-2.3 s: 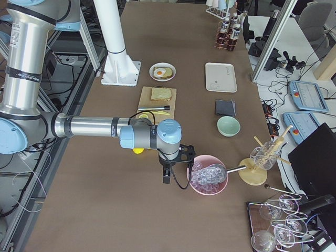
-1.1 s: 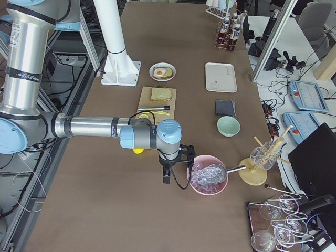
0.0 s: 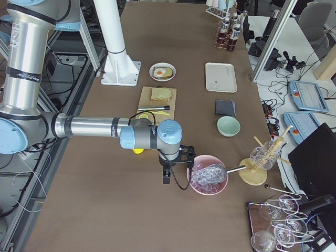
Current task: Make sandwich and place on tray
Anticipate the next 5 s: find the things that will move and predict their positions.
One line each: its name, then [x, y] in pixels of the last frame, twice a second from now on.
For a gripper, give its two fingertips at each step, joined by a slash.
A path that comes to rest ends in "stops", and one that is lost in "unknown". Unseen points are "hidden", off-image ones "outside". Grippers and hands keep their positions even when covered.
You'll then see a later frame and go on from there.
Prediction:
robot's left gripper: outside/[182, 1] outside/[181, 1] outside/[181, 1] outside/[182, 1] outside/[185, 0] [197, 0]/[193, 2] [198, 14]/[195, 18] [191, 34]/[189, 37] [186, 44]/[184, 47] stops
robot's right gripper: [168, 162]/[167, 180] [168, 163]/[167, 181] [168, 162]/[167, 180] [170, 160]/[168, 178] [177, 149]/[179, 167] [179, 139]/[182, 156] [183, 124]/[183, 139] [183, 106]/[181, 119] [170, 93]/[167, 105] [160, 90]/[158, 102] [155, 94]/[154, 102]

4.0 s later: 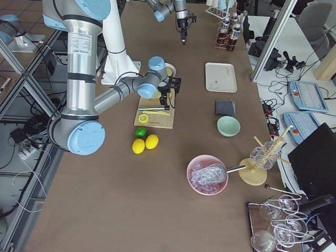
plain bread slice: [161, 94] [161, 94] [161, 94] [161, 94] [162, 94] [163, 91] [165, 84] [167, 77] [166, 73] [164, 68] [164, 69]
robot's right gripper: [169, 93]/[166, 105] [160, 90]/[158, 102] [155, 94]/[154, 102] [155, 96]/[154, 103] [155, 96]/[154, 102] [155, 96]/[155, 96] [157, 89]/[157, 89] [160, 78]/[160, 78] [159, 69]/[159, 70] stops

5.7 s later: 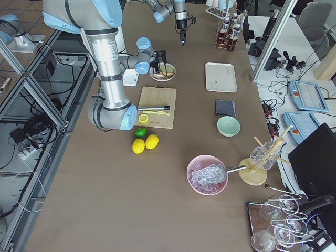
plain bread slice: [164, 70] [164, 70] [164, 70] hidden hidden [164, 69] [167, 68] [171, 67] [190, 66] [210, 68] [222, 70]
round white plate: [162, 72] [162, 72] [162, 72] [162, 72] [162, 72] [162, 72] [165, 71] [170, 70] [188, 69] [209, 69] [220, 71]
bread slice with fried egg: [163, 72] [163, 72] [163, 72] hidden hidden hidden hidden hidden hidden hidden [221, 72]
robot's left gripper: [185, 45]/[183, 48] [184, 46]/[182, 49] [180, 49]/[179, 52] [169, 57]/[168, 61] [164, 61]/[164, 65] [163, 65]/[162, 67] [162, 67]/[162, 67] [169, 65]/[169, 65] [190, 60]/[190, 61] [210, 61]/[210, 61] [220, 62]/[220, 62]
robot's right gripper: [158, 71]/[158, 73] [159, 67]/[160, 76] [172, 75]/[171, 86] [187, 91]/[188, 102] [194, 106]/[198, 118] [195, 109]/[199, 121] [195, 109]/[199, 121] [194, 111]/[198, 124] [193, 113]/[196, 126] [192, 115]/[196, 127] [193, 117]/[197, 130]

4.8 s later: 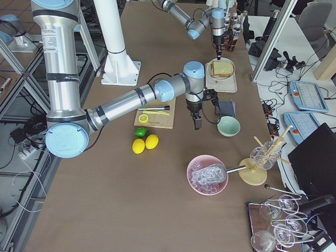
plain bread slice: [222, 69] [222, 72] [222, 74] stops
round white plate: [220, 69] [220, 72] [220, 75] stops
bread slice with fried egg: [221, 71] [221, 74] [221, 77] stops
robot's left gripper: [217, 62]/[218, 62] [220, 64]/[220, 64] [220, 63]/[220, 65] [216, 53]/[216, 57] [207, 37]/[206, 40] [205, 21]/[203, 25] [201, 7]/[198, 12] outside/[185, 4] outside/[178, 1] stops
robot's right gripper: [193, 116]/[197, 129] [193, 117]/[197, 130] [193, 118]/[197, 131] [193, 120]/[197, 133] [192, 133]/[195, 148] [183, 153]/[185, 171] [176, 164]/[178, 183] [170, 169]/[172, 189] [166, 172]/[167, 192] [162, 175]/[162, 195] [162, 176]/[162, 196]

